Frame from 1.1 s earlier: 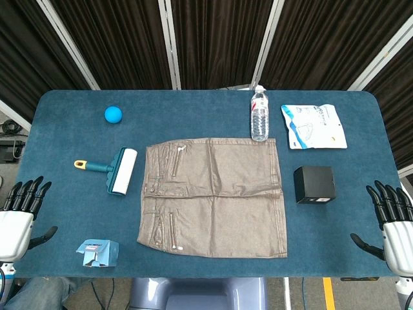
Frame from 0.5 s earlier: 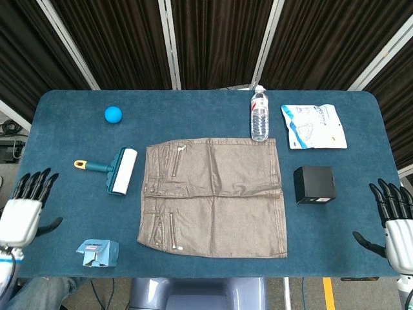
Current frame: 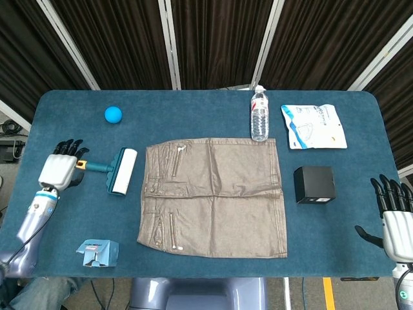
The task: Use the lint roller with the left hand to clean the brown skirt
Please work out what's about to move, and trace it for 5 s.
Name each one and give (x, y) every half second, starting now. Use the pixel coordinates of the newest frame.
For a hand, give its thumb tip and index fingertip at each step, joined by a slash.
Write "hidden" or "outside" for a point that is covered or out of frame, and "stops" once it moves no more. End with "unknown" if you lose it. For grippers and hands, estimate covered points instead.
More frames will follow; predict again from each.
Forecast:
teal lint roller with white roll: (111, 170) (111, 170) (111, 170) (111, 170) (110, 169) (112, 167) (126, 164) (141, 163) (157, 171) (177, 180) (202, 194)
left robot hand: (83, 173)/(88, 150) (94, 174)/(100, 154) (101, 173)/(107, 156) (105, 173)/(109, 159) (104, 172)/(107, 159) (106, 170)/(110, 157) (121, 169)/(128, 152) (140, 168)/(147, 152) (157, 175)/(164, 160) (179, 185)/(186, 170) (206, 200)/(211, 186)
right robot hand: (356, 227)/(372, 179) (360, 223)/(376, 176) (360, 223)/(377, 176) (359, 223)/(376, 176) (359, 223)/(376, 176) (360, 223)/(377, 175) (363, 222)/(383, 174) (368, 219)/(390, 172) (370, 218)/(394, 171) (373, 217)/(399, 170) (376, 216)/(402, 169)

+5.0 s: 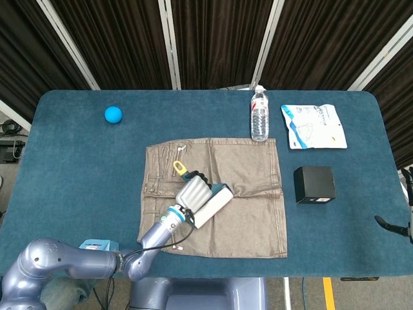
teal lint roller with white roll: (202, 194) (183, 182) (153, 167) (157, 170) (189, 188) (198, 192) (182, 182) (141, 166) (115, 163) stops
left robot hand: (206, 200)/(211, 186) (188, 186)/(191, 173) (157, 170)/(159, 157) (161, 174)/(163, 160) (194, 191)/(197, 178) (203, 193)/(206, 181) (186, 183)/(188, 170) (146, 168)/(146, 155) (119, 165)/(119, 150) (112, 165)/(110, 140) (77, 194)/(67, 149)
right robot hand: (376, 216)/(402, 169) (377, 217)/(405, 169) (376, 217)/(403, 170) (375, 217)/(402, 169) (377, 216)/(404, 169) (377, 217)/(404, 169) (376, 217)/(403, 169) (374, 218)/(400, 170) (371, 219)/(396, 171) (368, 220)/(391, 171) (362, 220)/(382, 172)

